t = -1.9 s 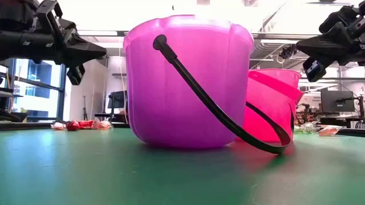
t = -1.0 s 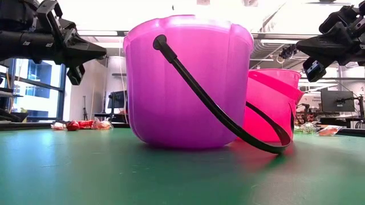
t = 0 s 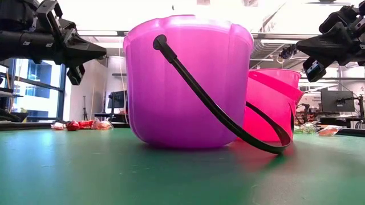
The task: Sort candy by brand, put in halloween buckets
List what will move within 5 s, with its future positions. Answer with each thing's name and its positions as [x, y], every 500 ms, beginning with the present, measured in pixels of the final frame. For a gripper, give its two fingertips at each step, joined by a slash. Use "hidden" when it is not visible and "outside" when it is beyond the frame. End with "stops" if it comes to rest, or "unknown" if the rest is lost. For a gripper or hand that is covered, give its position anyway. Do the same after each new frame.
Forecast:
robot's right gripper: [298, 47]/[298, 47] [298, 47]/[298, 47] [298, 47]/[298, 47] [290, 15]/[290, 15] [269, 44]/[270, 46] [310, 105]/[324, 103] [311, 119]/[327, 115] [311, 133]/[327, 133] [319, 134]/[324, 134] [242, 75]/[243, 76] [196, 45]/[197, 48]

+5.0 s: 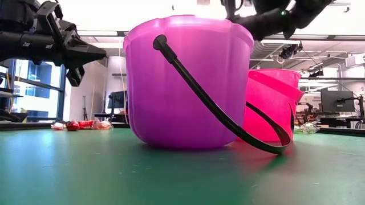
small orange and white candy: [58, 126] [58, 126] [58, 126] [58, 126] [58, 126] [58, 126] [62, 121] [66, 116] hidden hidden hidden
robot's left gripper: [106, 54]/[106, 54] [106, 54]/[106, 54] [107, 41]/[107, 41] [106, 62]/[109, 60] [64, 108]/[80, 107] [54, 125]/[72, 123] [50, 129]/[61, 129] [90, 94]/[90, 94] [156, 51]/[156, 50] [180, 67]/[184, 60] [127, 52]/[129, 40]
robot's right gripper: [196, 45]/[197, 48] [186, 13]/[188, 34] outside outside/[200, 6] [204, 11]/[211, 23] [205, 17]/[213, 27] [205, 17]/[213, 27] [204, 13]/[211, 25] [201, 8]/[208, 20] outside/[210, 11] [208, 8]/[215, 18]

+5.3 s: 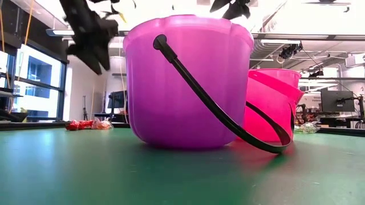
robot's left gripper: [101, 75]/[109, 72] [115, 77]/[122, 72] [109, 45]/[116, 37] [114, 41]/[120, 33] [115, 41]/[120, 32] [115, 40]/[120, 31] [115, 40]/[120, 32] [115, 39]/[121, 30] [120, 29]/[124, 17] [119, 68]/[126, 64] [103, 119]/[109, 119]
robot's right gripper: [210, 13]/[217, 22] [250, 63]/[262, 65] [292, 63]/[305, 69] outside outside outside outside [207, 23]/[208, 25] [187, 59]/[195, 69] [197, 23]/[205, 39] [198, 21]/[206, 38]

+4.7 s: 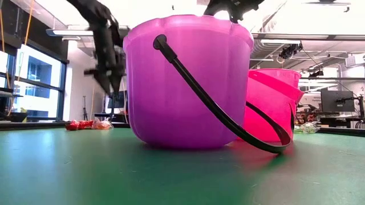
robot's left gripper: [110, 97]/[116, 96] [105, 123]/[112, 124] [112, 122]/[113, 122] [155, 49]/[155, 49] [184, 45]/[187, 39] [152, 43]/[158, 31] [127, 52]/[135, 38] [127, 54]/[135, 39] [134, 26]/[137, 7] [124, 13]/outside [122, 6]/outside
robot's right gripper: [198, 22]/[206, 39] [198, 22]/[207, 38] [198, 22]/[207, 38] [208, 19]/[217, 32] [212, 27]/[221, 39] [236, 56]/[250, 61] [272, 109]/[286, 109] [285, 133]/[300, 133] [291, 126]/[292, 126] [220, 56]/[221, 57] [184, 50]/[192, 66]

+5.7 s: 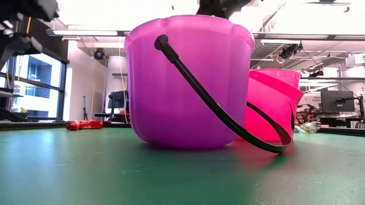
orange candy in clear wrapper: hidden hidden [3, 92] [113, 23] hidden hidden hidden hidden hidden hidden hidden
yellow candy in clear wrapper: [310, 128] [310, 128] [310, 128] [310, 128] [310, 128] [310, 128] [310, 128] [311, 128] [308, 118] [302, 102] hidden
robot's left gripper: outside outside outside [144, 20]/[145, 19] [186, 61]/[189, 55] [174, 56]/[180, 41] [155, 45]/[163, 33] [154, 48]/[161, 36] [148, 35]/[155, 23] outside [124, 6]/outside
robot's right gripper: [189, 26]/[196, 40] [192, 31]/[199, 44] [192, 31]/[200, 43] [202, 15]/[210, 27] [209, 26]/[218, 35] [237, 56]/[247, 59] [284, 116]/[305, 117] [298, 128]/[316, 127] [314, 128]/[317, 128] [259, 74]/[259, 74] [204, 44]/[205, 45]

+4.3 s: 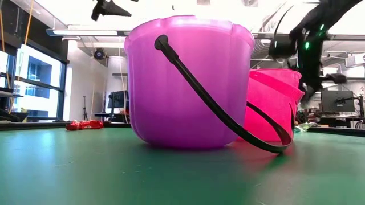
robot's left gripper: [133, 16]/[139, 3] [121, 0]/outside [127, 10]/outside [59, 30]/[60, 6] outside outside outside [104, 44]/[104, 44] [184, 49]/[185, 47] [181, 60]/[184, 48] [163, 29]/[165, 16]
robot's right gripper: [299, 105]/[301, 105] [220, 40]/[221, 41] [189, 52]/[194, 59] [209, 42]/[217, 51] [218, 49]/[225, 55] [219, 52]/[225, 57] [219, 52]/[225, 57] [215, 25]/[223, 35] [214, 25]/[224, 34] [219, 31]/[231, 39] [236, 67]/[253, 71]

